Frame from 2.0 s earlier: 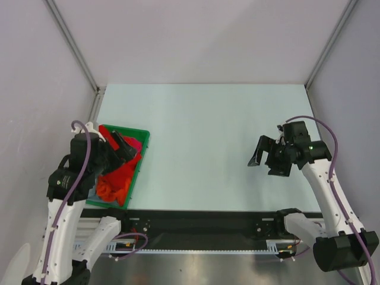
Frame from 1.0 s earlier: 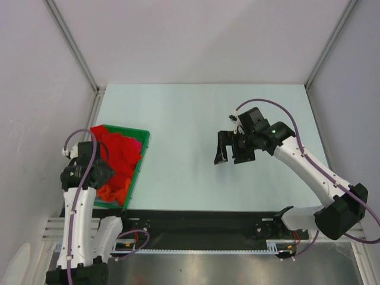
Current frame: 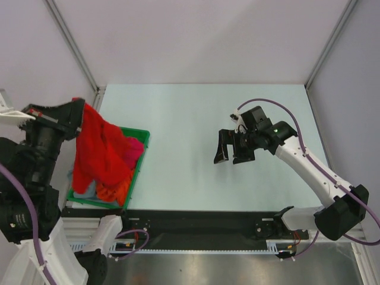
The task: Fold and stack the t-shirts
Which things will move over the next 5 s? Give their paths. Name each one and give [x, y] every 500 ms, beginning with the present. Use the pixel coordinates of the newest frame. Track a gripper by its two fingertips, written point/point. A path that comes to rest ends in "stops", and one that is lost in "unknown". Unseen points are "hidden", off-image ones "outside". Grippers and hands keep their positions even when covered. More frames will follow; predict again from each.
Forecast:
red t-shirt: [100, 150] [160, 122] [201, 147] [201, 147] [201, 149] [203, 149] [211, 156] [216, 157] stops
robot's left gripper: [82, 96]/[82, 96] [155, 48]/[155, 48] [227, 108]/[227, 108] [190, 110]/[205, 108] [163, 166]/[180, 160] [164, 170]/[179, 162] [173, 147]/[187, 141] [163, 130]/[179, 125] [169, 132]/[184, 128] [170, 140]/[185, 137] [193, 175]/[203, 176]
robot's right gripper: [215, 161]/[233, 162] [224, 131]/[242, 133] [243, 128]/[264, 133] [243, 148]/[264, 152] [222, 138]/[241, 142] [223, 136]/[224, 136] [237, 174]/[239, 175] [247, 151]/[261, 159] [266, 149]/[277, 158] [259, 151]/[273, 161] [239, 178]/[251, 181]

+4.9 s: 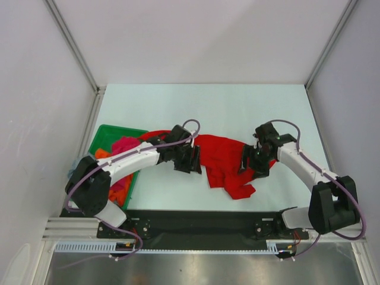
red t-shirt: [216, 157] [216, 157] [216, 157] [216, 156] [213, 157] [203, 153] [188, 141] [179, 113] [212, 128] [227, 148] [225, 150]
robot's left gripper: [190, 172]/[200, 172] [205, 190]/[216, 190] [210, 185]/[215, 184] [209, 178]/[209, 178] [200, 174]/[200, 174] [162, 118]/[162, 118] [111, 82]/[111, 82] [94, 54]/[94, 54] [96, 114]/[96, 114] [155, 126]/[155, 126] [169, 139]/[169, 139]
robot's right gripper: [239, 173]/[252, 177] [238, 182]/[251, 186] [242, 179]/[254, 184] [249, 192]/[255, 196] [247, 189]/[247, 189] [266, 131]/[266, 131] [296, 95]/[296, 95] [310, 70]/[310, 70] [333, 70]/[333, 70] [307, 58]/[307, 58] [264, 82]/[264, 82]

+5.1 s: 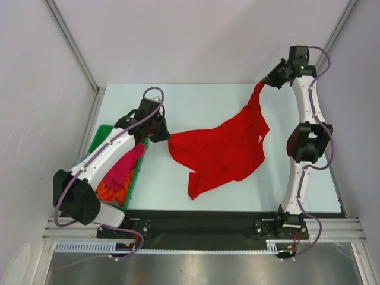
red t-shirt: [223, 149] [221, 148] [221, 148] [221, 148] [221, 148] [221, 148] [221, 148] [220, 147] [215, 142] [213, 141] [211, 140]
robot's left gripper: [170, 137]/[170, 137] [185, 126]/[202, 126] [235, 155]/[244, 160] [239, 163]/[247, 167] [238, 163]/[243, 165] [236, 168]/[240, 170] [238, 166]/[238, 166] [219, 129]/[219, 129] [179, 90]/[179, 90] [175, 91]/[175, 91] [167, 83]/[169, 83]
robot's right gripper: [263, 81]/[263, 81] [274, 89]/[284, 100] [280, 135]/[289, 145] [273, 149]/[283, 159] [273, 149]/[283, 159] [273, 149]/[283, 159] [273, 149]/[283, 159] [269, 141]/[279, 150] [240, 152]/[252, 158] [252, 121]/[262, 130] [216, 154]/[231, 159]

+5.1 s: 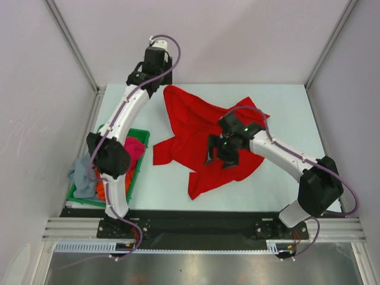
red t-shirt: [210, 140] [210, 142] [213, 142] [215, 141] [215, 141] [215, 141] [215, 141] [215, 141] [214, 143] [212, 146] [211, 148]
robot's left gripper: [156, 76]/[168, 77] [142, 103]/[162, 103] [140, 135]/[157, 135] [143, 142]/[159, 142] [183, 179]/[191, 183] [195, 184]/[201, 187] [194, 187]/[200, 189] [193, 187]/[193, 187] [187, 177]/[187, 177] [158, 172]/[158, 172] [155, 175]/[155, 175]
robot's right gripper: [206, 164]/[222, 168] [198, 190]/[211, 190] [230, 177]/[230, 177] [196, 151]/[208, 150] [239, 164]/[252, 167] [244, 161]/[257, 166] [245, 164]/[257, 168] [234, 175]/[249, 181] [224, 169]/[233, 175] [237, 167]/[237, 167] [237, 163]/[251, 167]

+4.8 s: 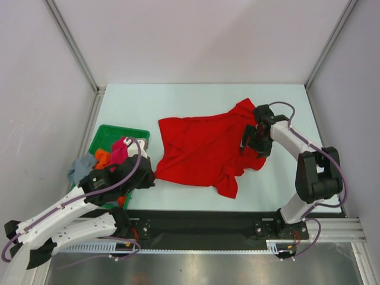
red t-shirt: [211, 148] [211, 148] [211, 148] [211, 147] [210, 147] [211, 154] [212, 154] [212, 154] [212, 154] [210, 147] [210, 129]
robot's left gripper: [155, 175]/[155, 175] [158, 175]/[158, 175] [159, 172]/[159, 172] [155, 166]/[155, 166] [151, 163]/[151, 163] [146, 165]/[146, 165] [149, 164]/[149, 164] [151, 164]/[151, 164] [150, 164]/[150, 164] [148, 146]/[148, 146] [128, 96]/[128, 96]
robot's right gripper: [241, 152]/[256, 157] [234, 188]/[246, 191] [232, 189]/[234, 189] [252, 165]/[252, 165] [225, 181]/[225, 181] [223, 180]/[230, 181] [232, 197]/[237, 198] [222, 202]/[227, 203] [219, 201]/[221, 201] [243, 154]/[243, 154] [317, 76]/[317, 76]

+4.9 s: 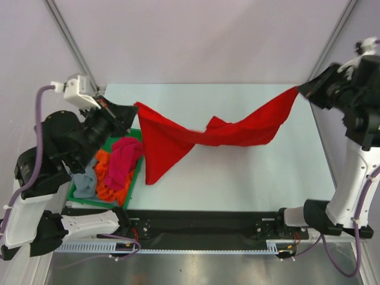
red t-shirt: [208, 135] [215, 111] [262, 93] [263, 91] [250, 93] [245, 64] [236, 109] [250, 124] [228, 99] [221, 75] [256, 69]
robot's left gripper: [136, 106]/[136, 106] [122, 81]/[122, 81] [157, 70]/[157, 70] [137, 49]/[137, 49] [151, 25]/[151, 25] [137, 28]/[137, 28] [79, 63]/[79, 63] [137, 44]/[137, 44] [147, 25]/[147, 25] [146, 35]/[146, 35] [114, 30]/[114, 30]
robot's right gripper: [299, 88]/[299, 88] [359, 37]/[359, 37] outside outside outside outside outside outside outside [337, 17]/[337, 17] outside

